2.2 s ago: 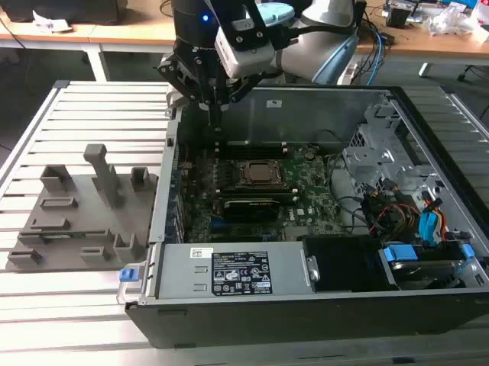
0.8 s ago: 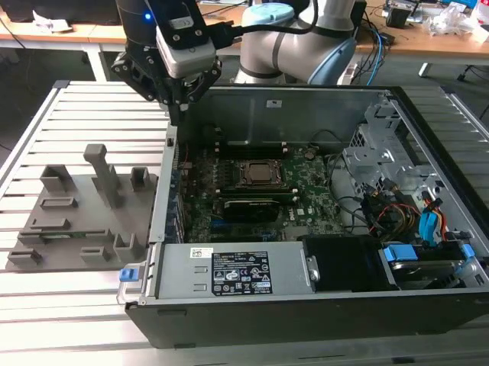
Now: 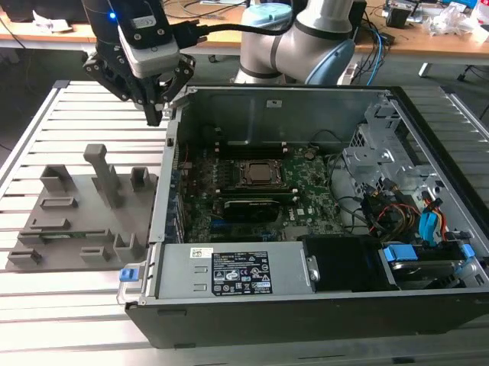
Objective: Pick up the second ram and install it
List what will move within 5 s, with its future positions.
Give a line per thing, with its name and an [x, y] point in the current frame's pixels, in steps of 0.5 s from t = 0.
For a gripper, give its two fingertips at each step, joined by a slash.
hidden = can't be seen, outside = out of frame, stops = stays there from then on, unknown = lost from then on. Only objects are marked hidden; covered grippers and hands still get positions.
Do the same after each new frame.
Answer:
gripper: [152, 135]/[152, 135] [142, 135]/[142, 135] [130, 135]/[130, 135] [124, 135]/[124, 135] [114, 136]/[113, 136] [97, 136]/[97, 136] [79, 136]/[78, 136] [65, 137]/[65, 137] [55, 137]/[55, 137] [43, 138]/[42, 138] [37, 138]/[37, 138]

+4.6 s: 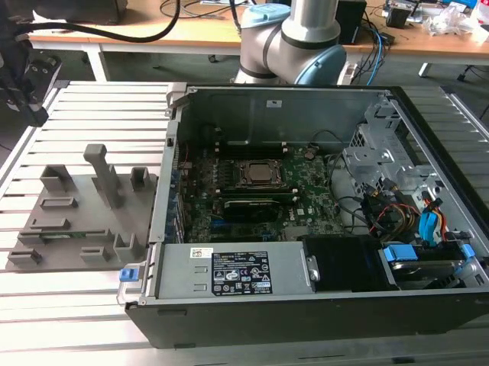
gripper: [41, 138]/[40, 138] [36, 138]/[36, 138] [32, 142]/[32, 142] [27, 150]/[27, 150] stops

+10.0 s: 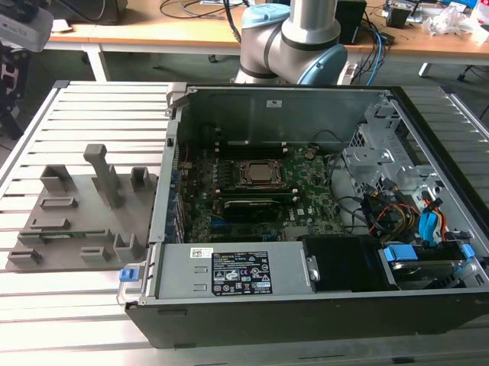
gripper: [18, 151]/[18, 152] [18, 152]/[17, 152] [17, 152]/[17, 152] [17, 152]/[17, 153] [17, 152]/[17, 153] [17, 153]/[16, 153] [16, 153]/[16, 153] [16, 153]/[16, 153] [16, 153]/[16, 153] [18, 149]/[13, 158] [21, 148]/[12, 162]

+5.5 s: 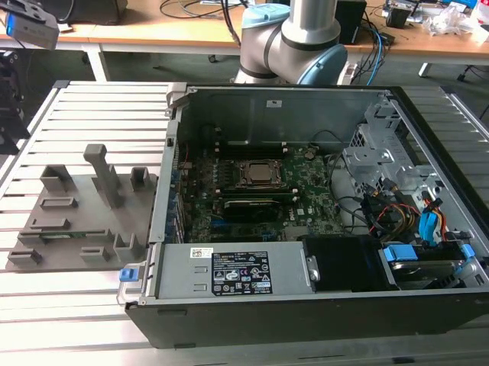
gripper: [25, 153]/[16, 168] [28, 157]/[19, 172] [29, 160]/[21, 175] [31, 162]/[23, 177] [32, 165]/[25, 179] [34, 167]/[26, 182] [36, 170]/[28, 184] [37, 172]/[30, 186] [39, 175]/[32, 189] [41, 178]/[34, 192] [43, 180]/[35, 194]

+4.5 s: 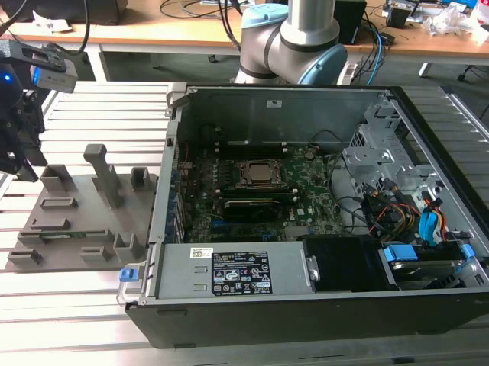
gripper: [41, 178]/[34, 192] [43, 180]/[35, 194] [44, 183]/[37, 197] [46, 186]/[39, 200] [48, 189]/[41, 203] [50, 192]/[44, 206] [53, 198]/[47, 211] [54, 205]/[47, 219] [56, 210]/[50, 224] [59, 213]/[54, 227] [61, 220]/[56, 234]

